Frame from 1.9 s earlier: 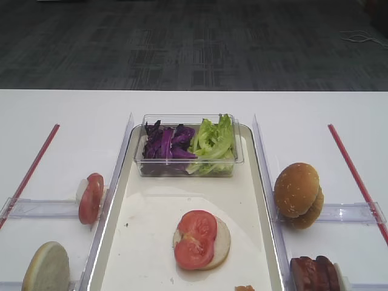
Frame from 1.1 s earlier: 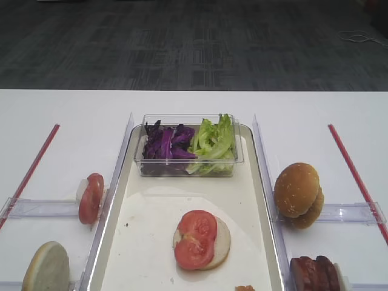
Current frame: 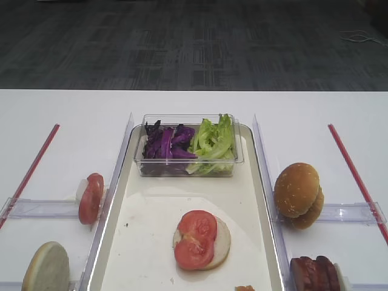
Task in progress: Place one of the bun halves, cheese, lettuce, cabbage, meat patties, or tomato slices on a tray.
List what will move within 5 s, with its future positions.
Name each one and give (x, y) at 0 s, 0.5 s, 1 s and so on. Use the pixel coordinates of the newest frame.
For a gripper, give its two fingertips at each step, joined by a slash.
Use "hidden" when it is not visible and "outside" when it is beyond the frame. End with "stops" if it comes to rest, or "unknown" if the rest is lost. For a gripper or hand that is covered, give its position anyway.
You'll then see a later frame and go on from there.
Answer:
robot's right gripper: outside outside outside outside outside outside outside outside outside outside (368, 243)/outside

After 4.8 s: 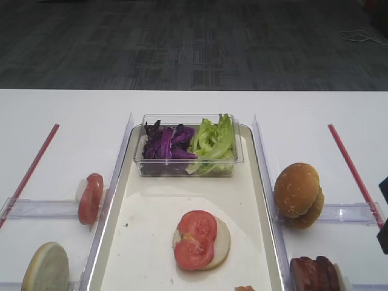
robot's right gripper: (384, 241)/outside (337, 254)/(370, 256) (299, 274)/(327, 274) (277, 289)/(305, 288) (272, 268)/(300, 267) (277, 262)/(299, 262) (279, 270)/(300, 270) (279, 278)/(301, 277) (288, 285)/(302, 284) (292, 284)/(299, 283) (292, 284)/(299, 283)

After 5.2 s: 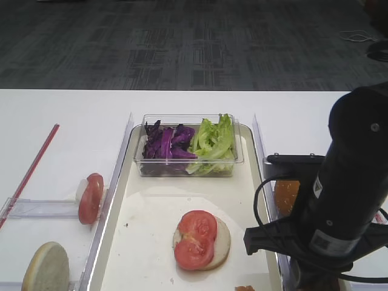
round meat patty slice: (303, 277) (304, 277) (304, 277) (303, 274) (302, 269) (299, 262) (286, 250) (276, 240) (270, 233) (262, 223) (246, 226)
robot's right gripper: (292, 284)/(299, 283) (294, 285)/(300, 285) (294, 285)/(300, 285) (296, 277)/(302, 277) (295, 270)/(301, 270) (296, 264)/(302, 264) (281, 249)/(287, 249) (271, 238)/(277, 238) (267, 232)/(272, 233) (265, 213)/(270, 214) (241, 223)/(246, 224)

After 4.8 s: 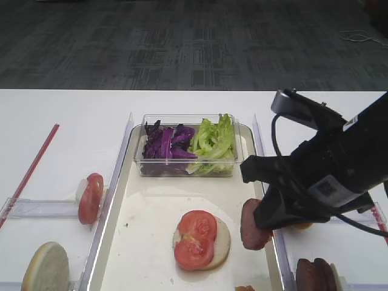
round meat patty slice: (256, 224) (236, 228) (217, 232) (201, 232) (189, 228) (178, 226) (181, 225) (187, 219) (191, 224) (195, 226) (194, 226)
robot's right gripper: (255, 219)/(260, 220) (233, 225)/(237, 226) (217, 227)/(221, 229) (203, 225)/(206, 226) (191, 219)/(194, 220) (183, 220)/(186, 222) (197, 208)/(200, 211) (195, 219)/(197, 221) (199, 220)/(201, 222) (205, 222)/(207, 225) (203, 221)/(205, 224)

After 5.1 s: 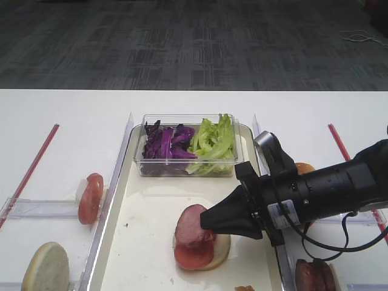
round meat patty slice: (193, 226) (196, 229) (199, 232) (201, 234) stops
robot's right gripper: (203, 221)/(205, 223) (198, 213)/(210, 231) (197, 211)/(211, 233) (206, 210)/(224, 230) (208, 202)/(227, 222) (215, 203)/(234, 221) (225, 218)/(247, 234) (240, 206)/(265, 219) (262, 190)/(291, 199) (289, 191)/(319, 195) (324, 197)/(356, 196)

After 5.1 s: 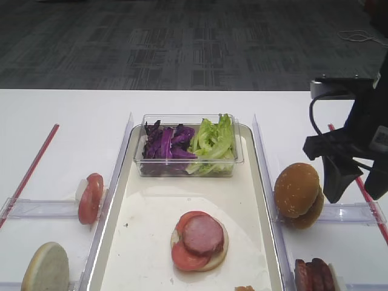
robot's right gripper: (330, 196)/(363, 195) (347, 194)/(380, 191) (383, 186)/outside outside outside outside outside outside outside stops

